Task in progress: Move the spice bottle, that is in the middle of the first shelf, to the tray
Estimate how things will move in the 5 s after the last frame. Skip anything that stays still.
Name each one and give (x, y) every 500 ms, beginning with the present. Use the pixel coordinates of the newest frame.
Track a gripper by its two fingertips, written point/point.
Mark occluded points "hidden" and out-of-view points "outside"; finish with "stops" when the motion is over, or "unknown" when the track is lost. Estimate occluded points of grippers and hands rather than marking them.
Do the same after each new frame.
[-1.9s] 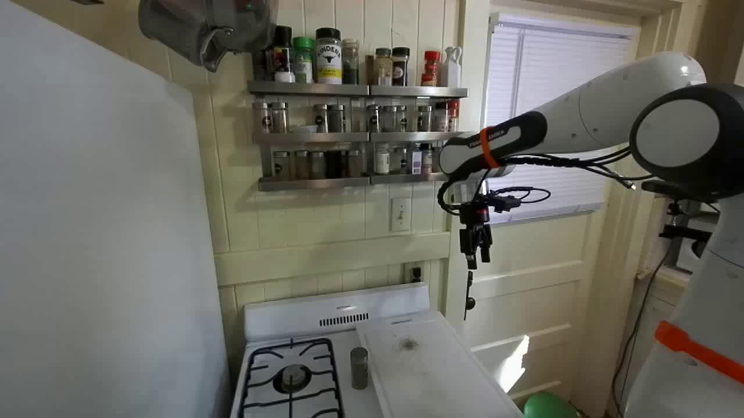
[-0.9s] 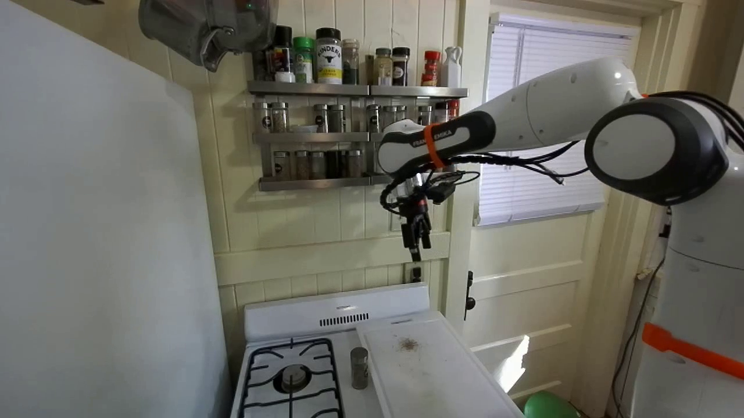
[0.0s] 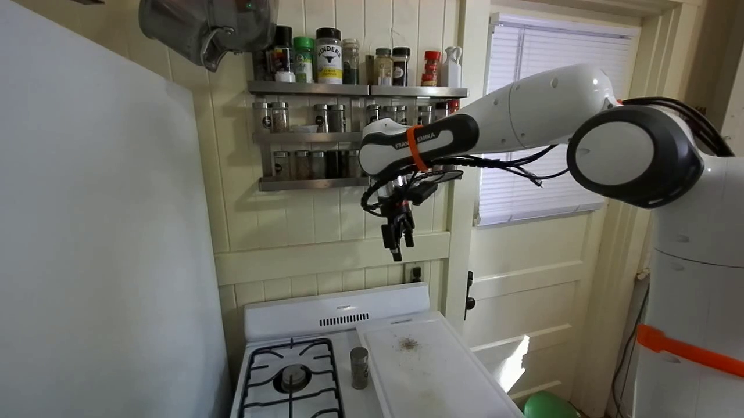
gripper: (412, 247)/(401, 260) (409, 243)/(397, 257) (392, 224)/(373, 241) (377, 213)/(357, 230) (375, 202)/(354, 219) (385, 188)/(363, 206) (383, 179)/(361, 196) (384, 178)/(362, 195) (376, 169)/(354, 185) (373, 164)/(350, 178) (375, 164)/(351, 177)

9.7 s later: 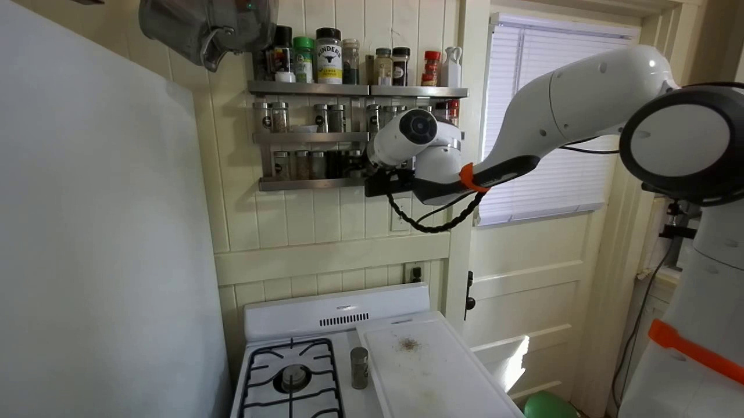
glass spice bottle: (355, 165) (355, 165) (355, 165) (355, 165) (355, 164) (355, 163) (355, 162) (357, 162) (360, 164) (367, 174) (377, 188)
gripper: (375, 167)/(348, 170) (370, 166)/(347, 168) (363, 167)/(349, 168) (362, 166)/(348, 167) (363, 158)/(348, 159) (365, 160)/(351, 161) (365, 162)/(350, 164) (369, 160)/(354, 161) (372, 163)/(357, 165) (376, 171)/(360, 173) (387, 188)/(372, 191)

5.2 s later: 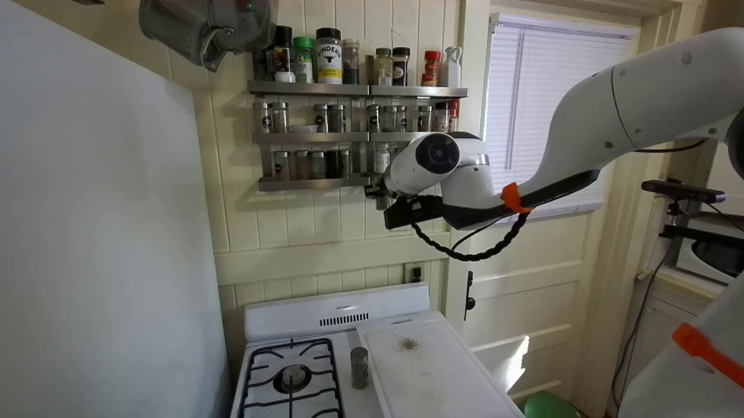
gripper: (388, 192)/(374, 196) (388, 197)/(373, 200) (388, 197)/(373, 200) (393, 197)/(378, 199) (391, 208)/(375, 208) (399, 224)/(383, 223) (406, 241)/(390, 238) (409, 260)/(394, 256) (425, 283)/(409, 281) (430, 285)/(414, 283) (439, 293)/(424, 291)

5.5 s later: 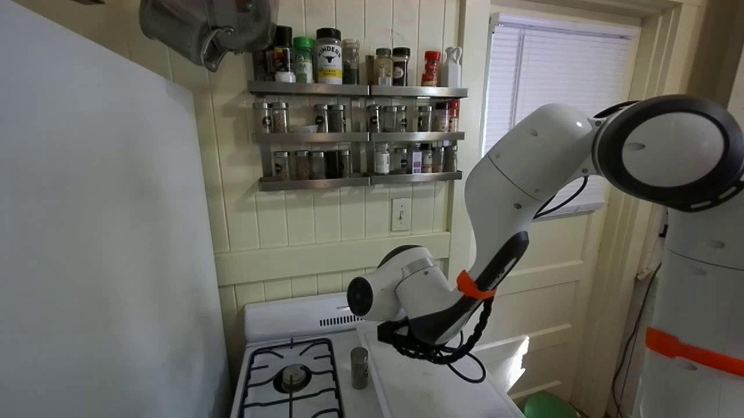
gripper: (442, 303)/(427, 300) (441, 307)/(427, 304) (443, 314)/(428, 311) (446, 320)/(432, 318) (447, 326)/(432, 324) (443, 326)/(429, 323) (442, 325)/(426, 323) (443, 326)/(416, 320) (440, 319)/(412, 314) (441, 312)/(413, 306) (440, 311)/(412, 305)

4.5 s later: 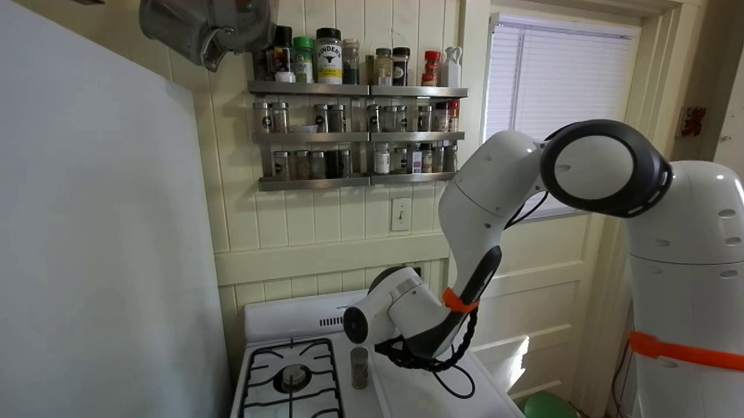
gripper: (441, 311)/(413, 305) (440, 311)/(412, 305) (448, 305)/(418, 298) (459, 302)/(428, 296) (469, 299)/(437, 297) (474, 299)/(442, 300) (478, 295)/(446, 302) (472, 293)/(443, 301) (475, 294)/(449, 303) (486, 300)/(462, 313) (483, 299)/(460, 312)

